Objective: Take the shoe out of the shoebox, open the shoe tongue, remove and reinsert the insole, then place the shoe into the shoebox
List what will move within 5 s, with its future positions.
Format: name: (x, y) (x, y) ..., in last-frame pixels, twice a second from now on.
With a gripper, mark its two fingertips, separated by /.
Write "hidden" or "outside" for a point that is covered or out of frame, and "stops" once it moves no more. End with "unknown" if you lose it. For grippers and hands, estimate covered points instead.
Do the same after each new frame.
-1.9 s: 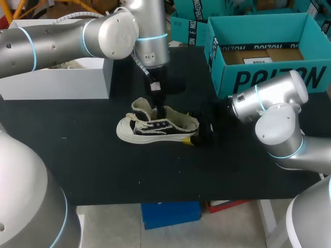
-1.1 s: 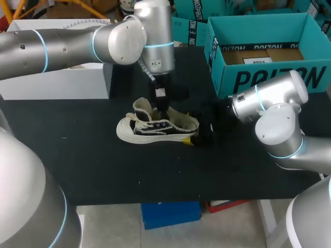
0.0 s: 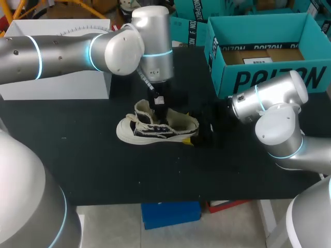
robot's left gripper: (168, 135)/(168, 135) (168, 136)/(168, 136) (166, 135)/(166, 135) (166, 131)/(166, 135) (164, 129)/(166, 135) (160, 125)/(162, 133) (161, 123)/(162, 133) (157, 121)/(157, 131) (156, 126)/(156, 128) (157, 131)/(157, 131) (159, 134)/(159, 134)

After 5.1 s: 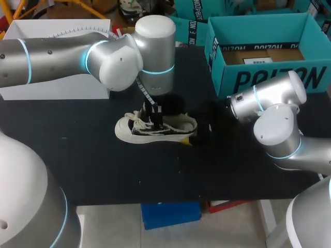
robot's left gripper: (159, 134)/(159, 134) (161, 135)/(161, 135) (161, 136)/(161, 136) (160, 135)/(160, 135) (159, 132)/(159, 132) (161, 131)/(161, 131) (164, 131)/(164, 134) (190, 115)/(185, 134) (197, 120)/(193, 143) (192, 119)/(190, 144) (188, 116)/(188, 139)

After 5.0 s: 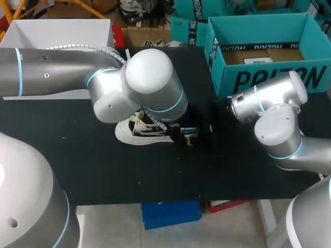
blue-backed insole: (160, 130) (160, 130) (161, 130) (165, 129) (173, 124) (184, 118) (188, 117) (193, 116) (188, 121) (187, 118) (188, 117)
robot's left gripper: (188, 116)/(188, 139) (190, 120)/(190, 131) (192, 124)/(192, 126) (195, 126)/(195, 128) (192, 122)/(192, 124) (199, 111)/(199, 112) (196, 95)/(195, 96) (199, 91)/(198, 92) (192, 96)/(191, 97) (190, 91)/(189, 92) (185, 87)/(185, 88)

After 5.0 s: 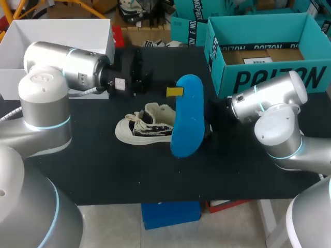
blue-backed insole: (188, 117) (192, 121) (197, 119) (190, 108) (183, 113) stops
robot's left gripper: (185, 87)/(185, 88) (184, 92)/(184, 92) (184, 88)/(184, 89) (179, 75)/(178, 76) (173, 78)/(172, 79) stops
robot's right gripper: (183, 142)/(182, 124) (183, 142)/(182, 124) (183, 142)/(182, 124) (183, 142)/(182, 124) (183, 142)/(182, 124) (184, 142)/(183, 123) (192, 136)/(189, 116) (195, 130)/(190, 110) (194, 127)/(189, 108) (188, 124)/(183, 105) (181, 126)/(176, 106)

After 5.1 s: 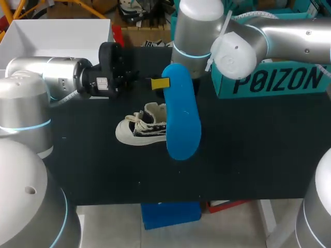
robot's right gripper: (181, 126)/(176, 106) (181, 125)/(177, 105) (187, 125)/(183, 104) (193, 128)/(190, 106) (196, 131)/(194, 111) (197, 135)/(195, 115) (197, 136)/(196, 117) (199, 127)/(197, 107) (197, 119)/(193, 99) (184, 117)/(180, 99) (171, 119)/(166, 101)

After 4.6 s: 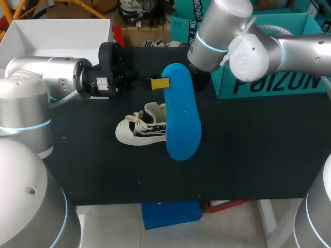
black and white canvas sneaker: (157, 127) (157, 127) (157, 127) (157, 127) (157, 127) (157, 127) (157, 127) (163, 117) (168, 108) (169, 104) (168, 102)
robot's right gripper: (181, 118)/(177, 100) (169, 120)/(164, 102) (166, 121)/(160, 104) (166, 124)/(161, 107) (166, 126)/(162, 112) (163, 121)/(163, 119) (163, 120)/(163, 120) (167, 110)/(167, 110) (174, 100)/(174, 100) (178, 97)/(178, 97) (177, 98)/(177, 98)

